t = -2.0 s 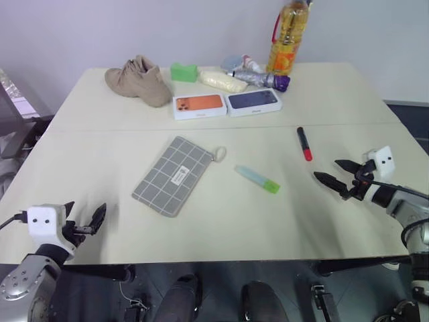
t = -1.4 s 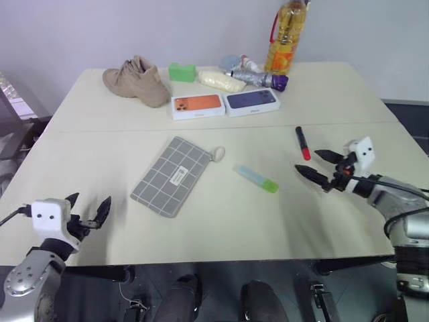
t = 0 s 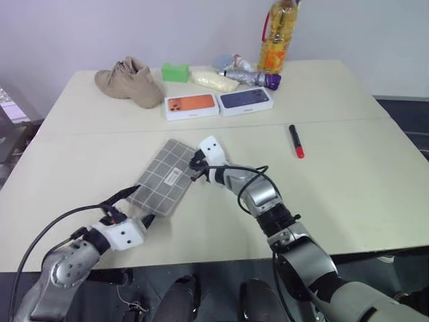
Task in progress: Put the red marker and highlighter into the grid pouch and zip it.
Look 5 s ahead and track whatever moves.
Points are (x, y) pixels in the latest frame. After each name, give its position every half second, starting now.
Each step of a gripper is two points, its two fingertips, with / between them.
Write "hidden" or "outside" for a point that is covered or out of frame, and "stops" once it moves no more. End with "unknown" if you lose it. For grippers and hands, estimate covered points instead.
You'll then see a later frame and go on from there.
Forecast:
grey grid pouch: (167, 178) (166, 175) (170, 171) (183, 170) (184, 169) (197, 160) (194, 154) (197, 153) (202, 150) (208, 150) (210, 153)
highlighter with green cap: hidden hidden (252, 178) (252, 178) (252, 178) hidden (252, 178) (253, 176) (256, 161) (258, 147) (257, 148)
left gripper: (141, 185)/(155, 214) (165, 184)/(161, 192) (168, 180)/(165, 185) (178, 180)/(176, 184) (179, 178)/(176, 184) (192, 168)/(190, 173) (189, 162)/(190, 166) (186, 162)/(188, 166) (189, 159)/(191, 163) (194, 160)/(196, 164) (196, 163)/(198, 167)
right gripper: (184, 172)/(188, 164) (184, 171)/(188, 164) (207, 144)/(217, 135) (215, 159)/(230, 144) (216, 154)/(219, 152) (192, 185)/(195, 181) (214, 182)/(218, 159) (255, 185)/(265, 172) (259, 170)/(265, 160) (261, 158)/(269, 146) (260, 158)/(267, 146)

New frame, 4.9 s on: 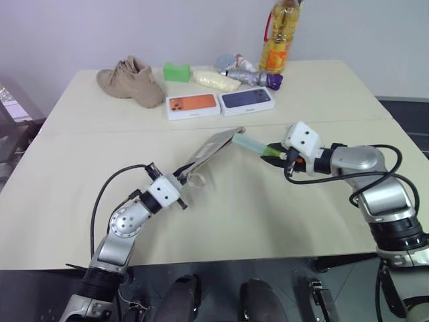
grey grid pouch: (208, 152) (214, 160) (224, 169) (227, 170) (215, 159) (212, 156) (212, 155) (217, 159) (225, 166) (227, 169) (230, 135)
highlighter with green cap: (256, 146) (258, 155) (249, 166) (235, 167) (219, 154) (216, 151) (216, 149) (218, 153) (225, 162) (233, 171) (237, 138)
black marker with red cap: (297, 142) (297, 142) (297, 142) (297, 142) (296, 141) (290, 136) (270, 148) (256, 158) (239, 169) (226, 172) (225, 138)
left gripper: (195, 162)/(197, 166) (200, 167)/(201, 171) (210, 176)/(210, 180) (215, 179)/(213, 184) (203, 168)/(203, 173) (200, 165)/(201, 170) (200, 164)/(200, 169) (205, 169)/(205, 174) (213, 175)/(213, 179) (219, 176)/(218, 181) (208, 146)/(211, 150)
right gripper: (259, 157)/(267, 145) (263, 164)/(268, 152) (257, 181)/(260, 159) (258, 186)/(260, 156) (285, 149)/(300, 140) (290, 145)/(296, 140) (277, 156)/(281, 148) (265, 165)/(268, 157) (250, 174)/(251, 165) (238, 188)/(240, 156) (238, 170)/(249, 142)

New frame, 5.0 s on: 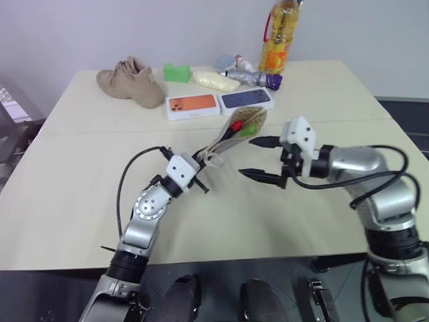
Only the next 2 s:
grey grid pouch: (230, 135) (235, 131) (229, 138) (226, 154) (217, 176)
left gripper: (208, 146)/(211, 150) (213, 143)/(216, 146) (212, 146)/(214, 150) (204, 162)/(206, 167) (170, 169)/(188, 197)
right gripper: (238, 170)/(249, 142) (214, 160)/(217, 152) (243, 142)/(247, 137) (281, 127)/(283, 124) (280, 176)/(296, 156)

